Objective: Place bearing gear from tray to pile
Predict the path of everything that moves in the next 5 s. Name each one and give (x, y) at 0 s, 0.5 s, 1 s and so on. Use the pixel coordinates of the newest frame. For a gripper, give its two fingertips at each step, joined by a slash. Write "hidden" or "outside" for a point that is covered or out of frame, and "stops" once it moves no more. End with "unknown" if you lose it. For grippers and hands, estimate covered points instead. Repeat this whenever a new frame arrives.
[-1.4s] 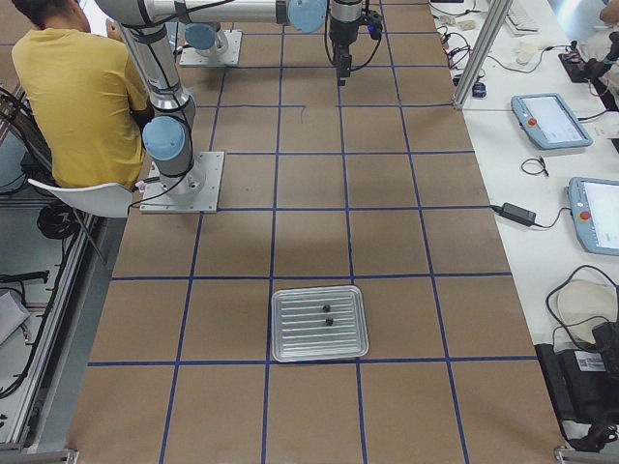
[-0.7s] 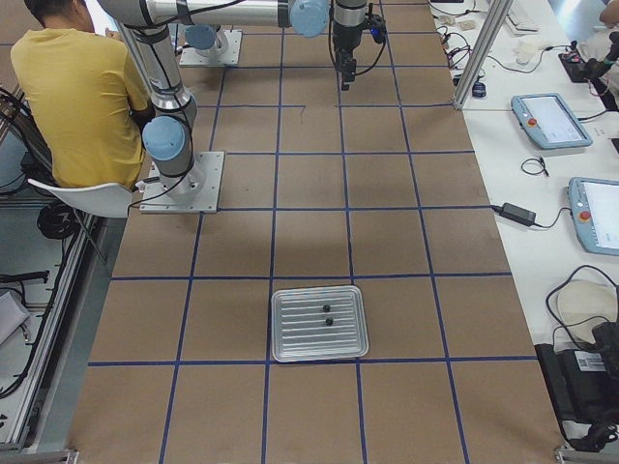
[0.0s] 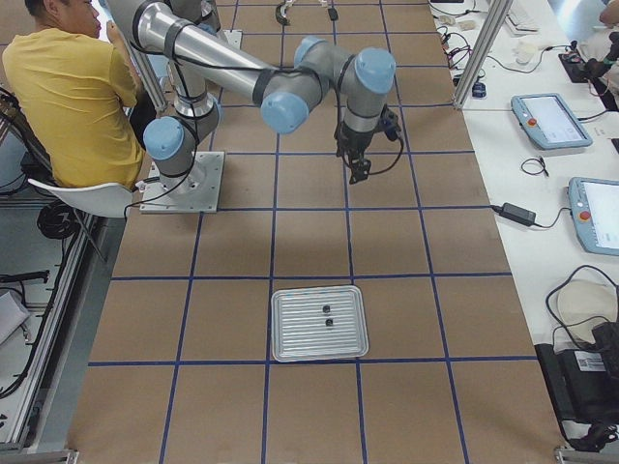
small black bearing gear: (327, 308) (327, 308) (327, 308) (327, 308) (327, 308) (327, 308) (327, 308) (327, 308) (327, 303) (327, 298) (331, 250)
left gripper: (353, 184)/(360, 177) (347, 227)/(347, 220) (341, 271)/(334, 263) (336, 305)/(325, 297) (333, 309)/(323, 303) (331, 311)/(322, 307) (330, 310)/(324, 307) (330, 310)/(324, 307) (330, 305)/(324, 302) (330, 300)/(324, 297) (333, 251)/(329, 248)

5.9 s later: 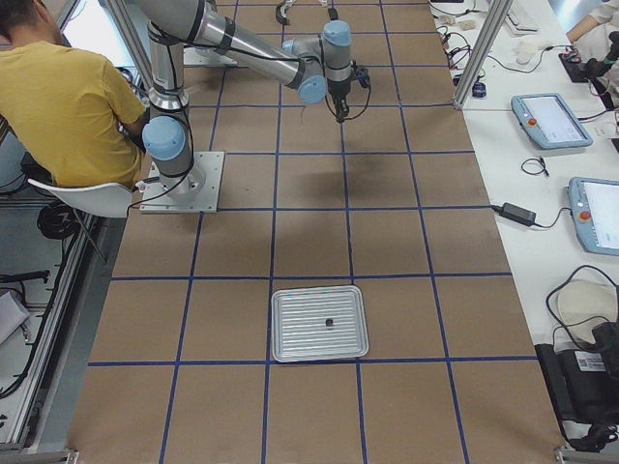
small black bearing gear: (340, 120) (327, 107) (314, 96) (314, 96) (314, 96) (314, 96) (314, 96) (314, 96) (314, 96) (320, 81) (332, 52)
left gripper: (340, 122)/(341, 118) (327, 109)/(328, 105) (315, 102)/(316, 98) (327, 161)/(328, 156) (338, 220)/(340, 213) (349, 277)/(351, 269) (343, 304)/(344, 297) (336, 332)/(337, 324) (335, 340)/(336, 334) (338, 335)/(339, 331) (341, 332)/(342, 327)
right gripper: outside outside outside outside outside (312, 86)/(313, 81) (313, 92)/(314, 87) (313, 98)/(314, 92) (314, 100)/(315, 95) (320, 85)/(321, 81) (331, 56)/(332, 51)

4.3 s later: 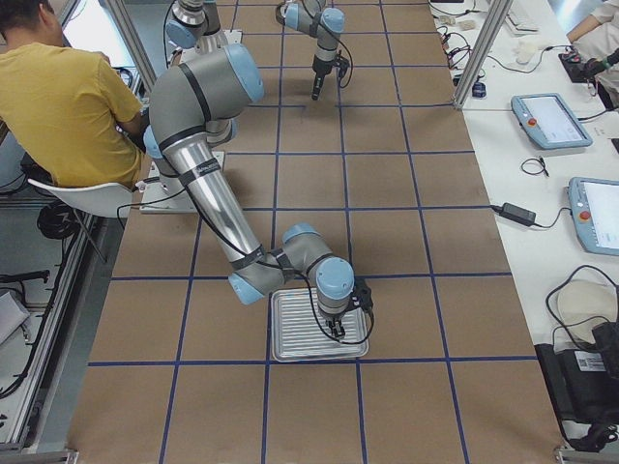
small black bearing gear: (314, 96) (326, 66) (338, 37) hidden hidden hidden hidden hidden hidden hidden hidden
small black bearing gear: hidden hidden (343, 326) (343, 280) (343, 194) (341, 111) (319, 95) stops
left gripper: (337, 337)/(338, 333) (339, 333)/(340, 329) (342, 330)/(343, 325) (343, 282)/(344, 278) (343, 196)/(344, 192) (341, 113)/(342, 109) (319, 96)/(320, 93) (335, 100)/(336, 95) (347, 99)/(348, 94) (348, 87)/(349, 81) (346, 80)/(347, 74)
right gripper: (314, 100)/(315, 95) (326, 70)/(327, 65) (337, 40)/(338, 36) outside outside outside outside outside outside outside outside

